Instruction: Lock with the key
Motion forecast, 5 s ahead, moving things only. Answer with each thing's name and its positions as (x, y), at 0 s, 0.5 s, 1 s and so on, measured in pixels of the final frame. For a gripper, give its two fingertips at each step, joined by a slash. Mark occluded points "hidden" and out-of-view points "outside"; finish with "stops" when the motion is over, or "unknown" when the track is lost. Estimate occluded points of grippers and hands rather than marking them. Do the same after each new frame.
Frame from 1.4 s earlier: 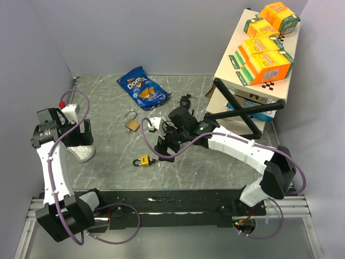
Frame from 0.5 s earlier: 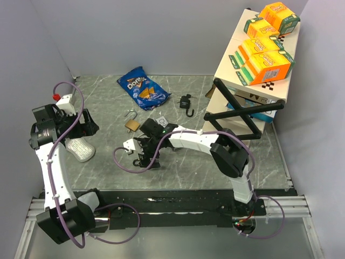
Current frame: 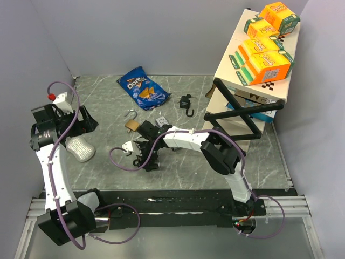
yellow padlock: (143, 161) (144, 160) (144, 158) (141, 149) (141, 140) (142, 143) (143, 144) (144, 145) (145, 145) (145, 142) (145, 139)
robot's left gripper: (79, 127)/(97, 123) (79, 124)/(96, 120) (82, 123)/(99, 120) (91, 119)/(106, 119) (113, 129)/(121, 136) (132, 135)/(137, 144) (135, 138)/(137, 142) (137, 142)/(137, 142) (138, 141)/(140, 146) (139, 146)/(139, 146) (137, 140)/(137, 140)
robot's right gripper: (148, 171)/(144, 157) (147, 170)/(144, 157) (147, 166)/(145, 157) (144, 155)/(143, 144) (145, 145)/(144, 133) (144, 150)/(142, 137) (144, 149)/(143, 136) (146, 150)/(145, 138) (146, 151)/(145, 138) (149, 157)/(146, 135) (157, 156)/(155, 132)

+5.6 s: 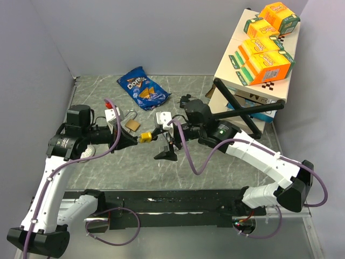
yellow padlock: (144, 138) (146, 140) (147, 138) (148, 138) (148, 138) (148, 139) (149, 139) (149, 139) (148, 140) (149, 142) (151, 144)
robot's left gripper: (137, 141)/(137, 142) (138, 143)/(138, 143) (139, 140)/(139, 141) (141, 139)/(141, 140) (141, 137)/(142, 142) (138, 139)/(140, 145) (139, 140)/(140, 146) (139, 140)/(140, 144) (140, 143)/(141, 144) (145, 145)/(145, 146) (148, 146)/(148, 147)
robot's right gripper: (154, 157)/(152, 135) (165, 151)/(164, 127) (154, 152)/(153, 132) (151, 149)/(149, 132) (150, 145)/(149, 138) (151, 145)/(150, 138) (151, 145)/(150, 138) (151, 146)/(150, 139) (150, 148)/(149, 141) (150, 149)/(149, 143) (152, 151)/(152, 145)

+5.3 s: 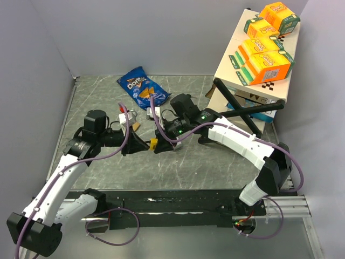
yellow padlock: (152, 145) (147, 144) (145, 143) (144, 141) (143, 141) (142, 144) (142, 142) (142, 142) (136, 135) (133, 132) (132, 133)
small silver keys: hidden hidden hidden hidden hidden (153, 145) (153, 144) (155, 145) (167, 146) (178, 162) (180, 163)
robot's left gripper: (149, 147)/(149, 148) (141, 137)/(143, 145) (137, 139)/(139, 146) (138, 141)/(139, 142) (137, 143)/(137, 143) (136, 145)/(136, 145) (137, 142)/(137, 142) (137, 142)/(137, 142) (131, 135)/(131, 136) (127, 133)/(127, 133) (126, 134)/(127, 134)
robot's right gripper: (153, 152)/(153, 146) (146, 150)/(145, 143) (145, 150)/(144, 144) (144, 148)/(143, 141) (150, 146)/(148, 133) (152, 144)/(151, 138) (152, 144)/(152, 142) (156, 143)/(156, 143) (169, 144)/(169, 144) (182, 163)/(182, 163) (185, 164)/(185, 162)

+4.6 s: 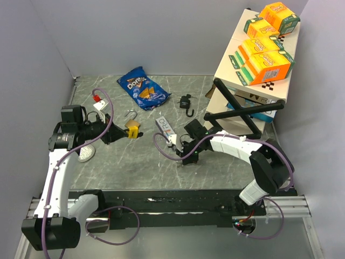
yellow padlock: (132, 132) (132, 134) (142, 143) (147, 147) (149, 147) (149, 143) (149, 138) (150, 135) (151, 135) (153, 138) (155, 141)
robot's left gripper: (126, 133)/(127, 133) (127, 135)/(127, 135) (136, 142)/(136, 143) (142, 147)/(142, 147) (143, 146)/(143, 146) (143, 145)/(143, 145) (143, 137)/(143, 138) (144, 135)/(144, 135) (146, 136)/(146, 136) (148, 137)/(148, 137) (152, 140)/(152, 140)
robot's right gripper: (184, 164)/(184, 164) (186, 167)/(186, 158) (174, 154)/(174, 136) (166, 155)/(163, 140) (164, 155)/(163, 148) (163, 154)/(162, 144) (166, 150)/(166, 138) (161, 143)/(161, 138) (159, 141)/(159, 139) (160, 143)/(160, 143) (161, 148)/(161, 148)

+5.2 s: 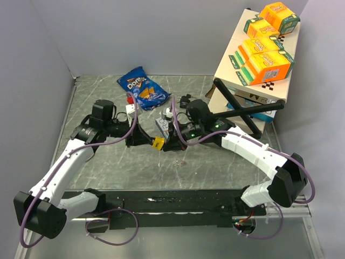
yellow padlock: (156, 142) (156, 143) (158, 142) (158, 142) (158, 143) hidden hidden hidden hidden (164, 165) (164, 165)
robot's left gripper: (153, 142)/(153, 142) (152, 142)/(152, 142) (153, 141)/(154, 141) (154, 141)/(154, 141) (153, 140)/(154, 140) (119, 120)/(129, 117) (106, 112)/(120, 109) (102, 114)/(117, 111) (104, 113)/(118, 110) (104, 110)/(119, 108) (108, 114)/(121, 110)
robot's right gripper: (162, 149)/(162, 149) (165, 154)/(166, 143) (161, 149)/(164, 132) (155, 149)/(157, 133) (155, 147)/(157, 136) (156, 158)/(160, 150) (160, 167)/(165, 160) (160, 167)/(166, 161) (154, 161)/(166, 152) (153, 115)/(167, 110) (162, 113)/(175, 108)

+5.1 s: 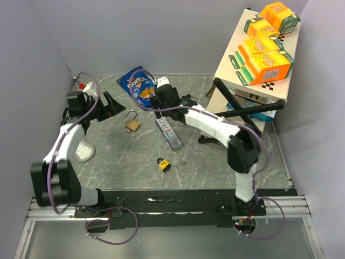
black padlock: (186, 104) hidden hidden hidden hidden (178, 116) (171, 103) (161, 120) (150, 137) (154, 145) (156, 147)
robot's left gripper: (113, 113)/(125, 108) (157, 94)/(169, 93) (175, 105)/(189, 107) (179, 103)/(192, 106) (179, 108)/(187, 110) (172, 114)/(180, 117) (166, 99)/(173, 101) (146, 108)/(152, 112) (146, 135)/(150, 140) (153, 144)/(155, 148) (156, 147)/(158, 151)
robot's right gripper: (160, 112)/(174, 106) (161, 104)/(177, 93) (164, 102)/(181, 89) (165, 103)/(182, 91) (168, 101)/(185, 89) (169, 102)/(186, 90) (167, 107)/(184, 92) (171, 131)/(181, 111) (170, 151)/(170, 128) (164, 152)/(162, 132) (161, 153)/(157, 138)

